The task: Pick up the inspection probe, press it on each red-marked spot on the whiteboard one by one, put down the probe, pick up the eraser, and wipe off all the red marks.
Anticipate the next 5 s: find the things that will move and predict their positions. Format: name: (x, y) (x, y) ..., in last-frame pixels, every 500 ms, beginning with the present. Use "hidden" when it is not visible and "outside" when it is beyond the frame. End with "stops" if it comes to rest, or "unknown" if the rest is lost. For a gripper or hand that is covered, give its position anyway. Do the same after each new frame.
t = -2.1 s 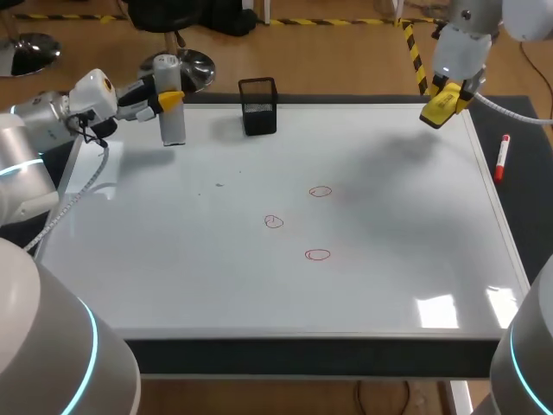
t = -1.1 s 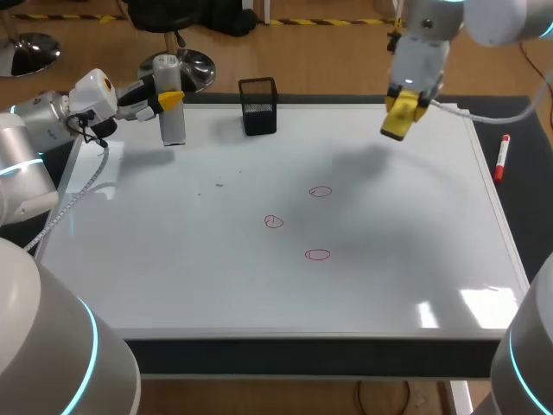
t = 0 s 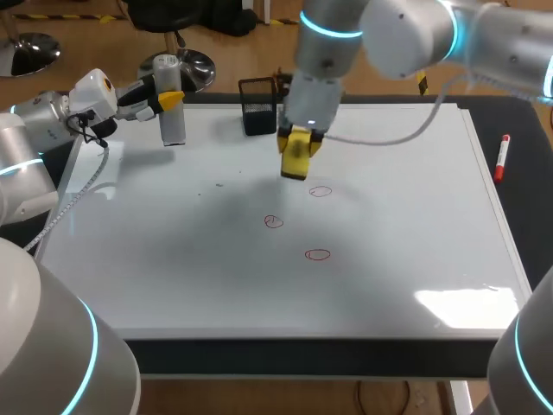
yellow whiteboard eraser: (297, 153) (285, 166) (283, 171) (276, 192) (271, 204) (266, 216) (272, 222) (287, 224) (286, 209) (299, 181) (339, 170)
robot's right gripper: (296, 151) (286, 163) (286, 163) (272, 197) (263, 213) (262, 219) (275, 223) (291, 224) (285, 213) (299, 176) (341, 170)

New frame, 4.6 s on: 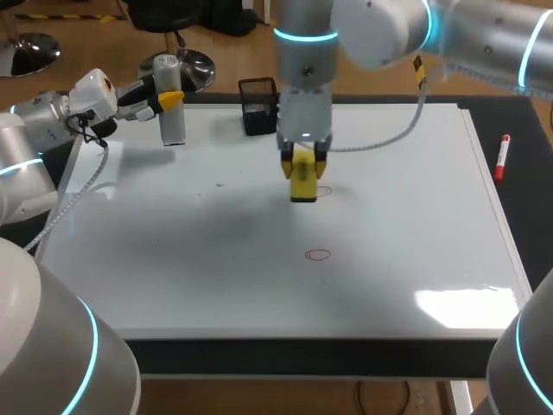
yellow whiteboard eraser: (303, 175) (347, 169) (389, 163) (413, 162) (437, 161) (440, 159) (441, 151) (445, 140) (446, 134) (447, 129) (448, 125)
robot's right gripper: (305, 174) (350, 169) (392, 160) (427, 160) (445, 159) (445, 160) (443, 146) (453, 134) (451, 129) (452, 124) (453, 124)

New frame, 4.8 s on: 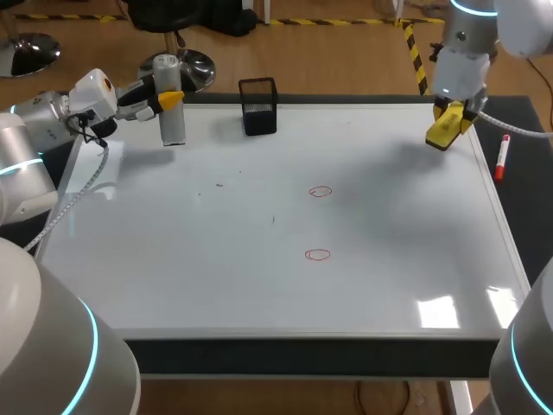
gray inspection probe: (170, 100) (197, 98) (227, 100) (267, 114) (301, 132) (318, 146) (324, 153) (326, 157) stops
robot's left gripper: (173, 84) (188, 83) (233, 82) (275, 98) (313, 120) (331, 133) (336, 141) (337, 145) (335, 147) (333, 150) (332, 151)

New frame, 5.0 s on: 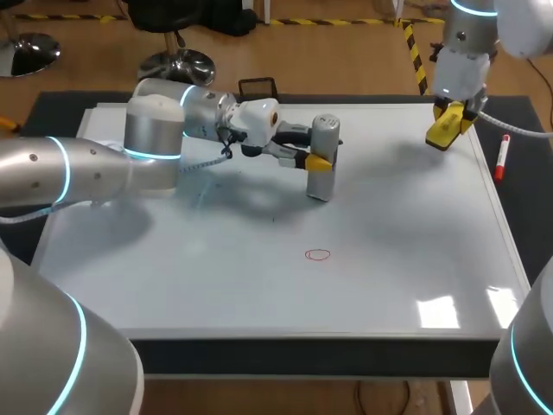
gray inspection probe: (323, 157) (322, 158) (319, 141) (289, 120) (254, 107) (230, 105) (205, 102) (181, 99) stops
yellow whiteboard eraser: (448, 125) (448, 125) (448, 125) (448, 125) (448, 125) (448, 125) (448, 125) (448, 125) (448, 125) (433, 125) (395, 120)
robot's left gripper: (332, 151) (331, 151) (325, 131) (296, 112) (260, 99) (220, 92) (190, 87) (184, 88) stops
robot's right gripper: (453, 124) (453, 124) (453, 124) (453, 124) (453, 124) (453, 124) (453, 124) (453, 124) (453, 124) (436, 124) (398, 114)

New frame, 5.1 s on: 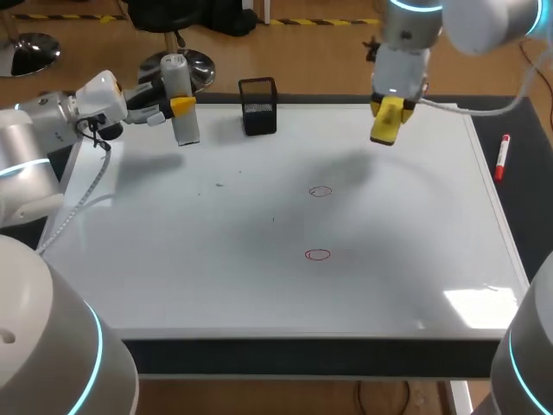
yellow whiteboard eraser: (388, 119) (354, 136) (330, 151) (313, 167) (306, 179) (305, 186) (309, 187) (320, 187) (335, 185) (342, 185) (348, 183)
robot's right gripper: (391, 115) (356, 130) (330, 149) (313, 161) (305, 178) (305, 183) (309, 187) (320, 185) (337, 184) (343, 184) (352, 183)

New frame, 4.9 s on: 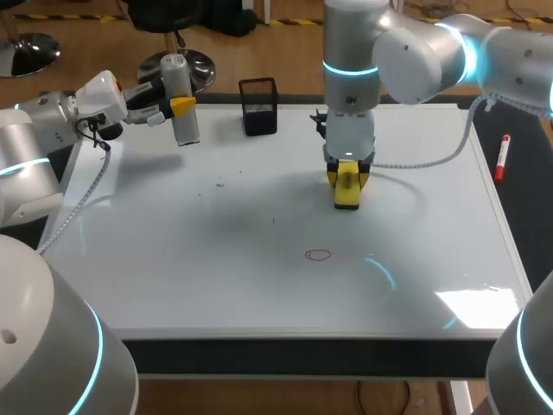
gray inspection probe: (181, 99) (181, 99) (181, 99) (181, 99) (181, 99) (181, 99) (183, 101) (198, 111) (237, 129) (273, 157) (295, 178)
yellow whiteboard eraser: (347, 184) (352, 181) (373, 146) (398, 126) (409, 120) stops
robot's left gripper: (183, 88) (183, 88) (183, 88) (183, 88) (183, 88) (183, 88) (183, 88) (199, 100) (243, 120) (282, 149) (305, 168)
robot's right gripper: (350, 183) (353, 178) (377, 141) (404, 121) (412, 119) stops

